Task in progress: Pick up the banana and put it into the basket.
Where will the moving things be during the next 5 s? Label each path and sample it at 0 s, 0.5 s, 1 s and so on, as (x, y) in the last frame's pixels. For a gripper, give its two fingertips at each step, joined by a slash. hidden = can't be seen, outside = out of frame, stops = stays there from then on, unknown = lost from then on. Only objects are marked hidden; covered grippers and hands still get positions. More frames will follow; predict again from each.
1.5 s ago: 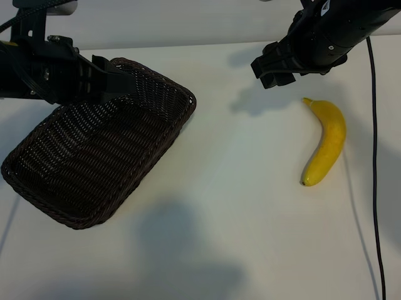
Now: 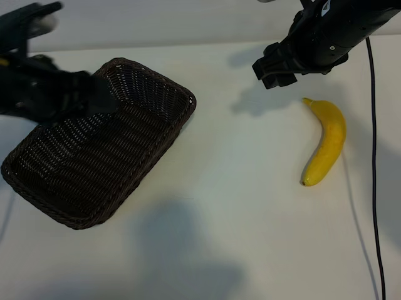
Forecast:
dark brown wicker basket: (99, 142) (99, 142) (99, 142) (100, 142) (101, 142) (125, 146) (135, 115) (125, 104) (142, 103) (169, 105) (173, 105)
robot's left gripper: (88, 108)/(113, 104) (3, 184)/(30, 168) outside (11, 204)/(33, 183) (51, 209)/(63, 195) (67, 191)/(73, 185) (70, 159)/(76, 154) (53, 139)/(59, 135) (72, 129)/(77, 125) (110, 126)/(115, 123) (111, 128)/(116, 125)

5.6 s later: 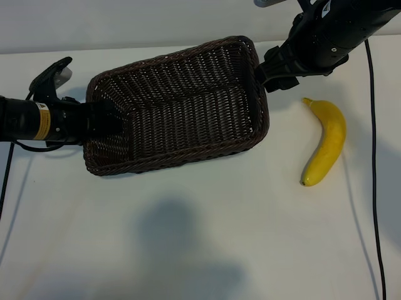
dark brown wicker basket: (178, 107) (186, 99) (189, 99) (192, 105) (186, 109) (184, 109) (197, 119) stops
robot's left gripper: (116, 130)/(121, 127) (124, 114)/(130, 111) (126, 114)/(132, 112) (132, 123)/(137, 121) (122, 128)/(128, 125) (124, 129)/(130, 126) (122, 125)/(140, 114) (102, 88)/(119, 77) (83, 53)/(103, 47) (86, 51)/(105, 50) (98, 61)/(116, 60)
robot's right gripper: (268, 85)/(298, 72) (269, 86)/(298, 73) (269, 86)/(298, 73) (269, 86)/(298, 73) (269, 86)/(299, 73) (269, 84)/(298, 71) (269, 84)/(298, 71) (268, 84)/(298, 71) (269, 84)/(299, 70) (276, 57)/(308, 43) (291, 55)/(324, 41)

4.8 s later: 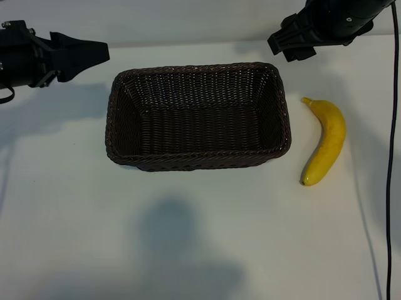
yellow banana: (330, 140) (330, 140) (330, 140) (330, 140) (330, 140) (330, 140) (330, 140) (328, 141) (328, 143) (342, 121) (329, 70)
robot's left gripper: (88, 52)/(108, 52) (103, 77)/(121, 74) (104, 78)/(122, 76) stops
robot's right gripper: (289, 54)/(322, 40) (316, 50)/(351, 38) (333, 76)/(365, 69) (328, 103)/(358, 96) (336, 110)/(365, 103) (328, 115)/(357, 109) (321, 125)/(348, 120) (318, 134)/(345, 129) (323, 135)/(342, 132) (333, 123)/(353, 119) (337, 54)/(359, 52)

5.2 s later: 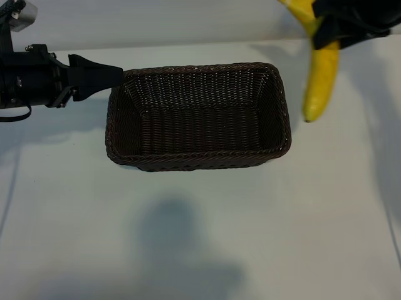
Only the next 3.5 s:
yellow banana: (320, 52) (251, 69) (234, 80) (218, 98) (202, 118) (194, 123) stops
robot's right gripper: (314, 43)/(334, 44) (246, 62)/(264, 59) (228, 72)/(243, 68) (223, 81)/(246, 75) (225, 83)/(251, 78) (250, 61)/(276, 53) (256, 57)/(281, 48) (258, 57)/(282, 49)

